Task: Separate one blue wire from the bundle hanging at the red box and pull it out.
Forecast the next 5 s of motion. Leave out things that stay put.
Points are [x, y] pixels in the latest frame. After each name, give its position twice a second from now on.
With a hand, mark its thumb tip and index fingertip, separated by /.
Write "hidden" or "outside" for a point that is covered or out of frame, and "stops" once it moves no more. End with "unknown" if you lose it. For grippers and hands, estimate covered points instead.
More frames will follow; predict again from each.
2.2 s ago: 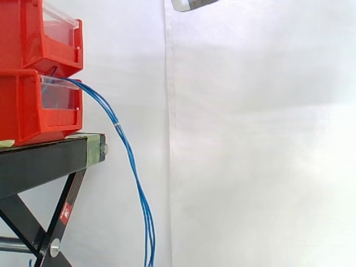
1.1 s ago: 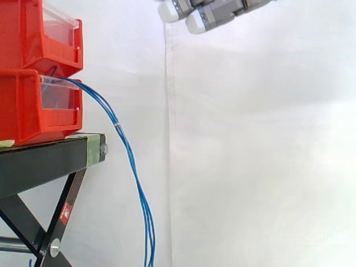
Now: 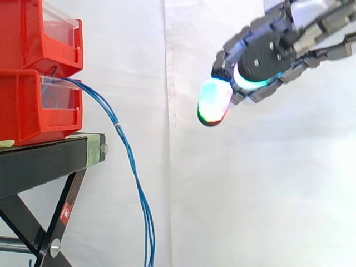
blue wire bundle: [137, 181] [137, 181] [137, 181] [137, 181] [137, 181] [138, 181] [140, 180] [142, 179] [149, 177] stops
five-fingered robot hand: [244, 81]/[210, 118] [216, 100]/[195, 120] [177, 130]/[170, 146] [146, 134]/[146, 153] [124, 140]/[127, 160] [108, 133]/[114, 154] [102, 121]/[111, 144] [96, 108]/[107, 135] [96, 108]/[111, 137] stops

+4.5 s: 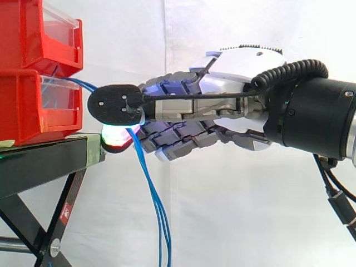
blue wire bundle: [149, 177] [149, 176] [149, 175] [148, 174] [139, 178] [136, 178] [135, 177] [131, 176] [127, 176] [123, 177] [124, 179]
five-fingered robot hand: [97, 110]/[112, 138] [98, 107]/[111, 136] [99, 104]/[111, 134] [100, 102]/[110, 132] [99, 103]/[106, 130] [99, 108]/[103, 128] [97, 106]/[98, 126] [97, 102]/[90, 123] [96, 98]/[82, 120] [98, 100]/[75, 121] [102, 107]/[71, 124]

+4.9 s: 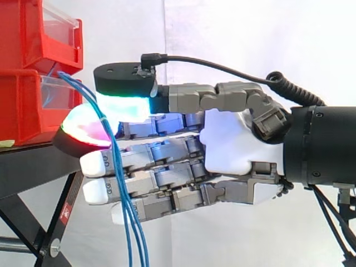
blue wire bundle: [121, 179] [136, 178] [151, 177] [164, 173] [168, 160] [177, 152] [191, 143] [208, 130] [225, 117] [230, 107] [234, 98]
five-fingered robot hand: [101, 106]/[71, 123] [103, 112]/[73, 129] [106, 118]/[76, 135] [106, 121]/[77, 139] [104, 109]/[76, 128] [109, 103]/[83, 120] [120, 95]/[96, 112] [133, 82]/[112, 101] [146, 70]/[127, 90] [146, 54]/[127, 74] [146, 38]/[126, 58]

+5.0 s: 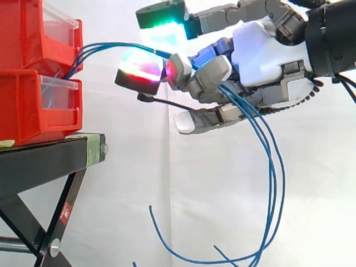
blue wire bundle: [234, 98] [235, 100] [236, 102] [237, 107] [237, 108] [236, 107] [236, 107] [236, 107] [236, 107] [236, 109] [235, 111]
five-fingered robot hand: [146, 38]/[126, 58] [146, 41]/[127, 61] [146, 45]/[128, 64] [147, 53]/[129, 70] [147, 55]/[130, 73] [146, 54]/[128, 71] [145, 53]/[127, 71] [145, 53]/[128, 71] [145, 54]/[128, 71] stops

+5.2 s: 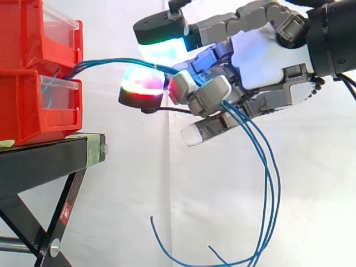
blue wire bundle: [235, 112] [250, 112] [261, 110] [256, 89] [249, 75] [249, 75] [251, 76] [251, 76] [250, 69] stops
five-fingered robot hand: [146, 55]/[130, 73] [158, 62]/[146, 80] [167, 67]/[158, 83] [161, 37]/[151, 56] [155, 19]/[145, 40] [155, 26]/[147, 46] [155, 29]/[147, 49] [154, 27]/[145, 47] [150, 12]/[138, 36] [148, 10]/[137, 35] [151, 4]/[138, 36]

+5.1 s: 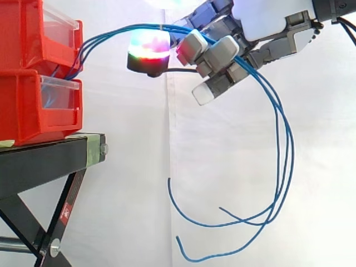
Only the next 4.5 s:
blue wire bundle: [250, 70] [253, 67] [253, 67] [248, 70] [244, 72] [245, 70] [252, 61] [256, 59] [257, 58] [259, 57]
five-fingered robot hand: [151, 2]/[138, 36] [151, 4]/[140, 33] [150, 12]/[141, 31] [150, 14]/[141, 29] [150, 14]/[141, 29] [152, 15]/[143, 30] [153, 14]/[143, 28] [152, 11]/[142, 27] [152, 5]/[142, 27] [151, 3]/[142, 26]

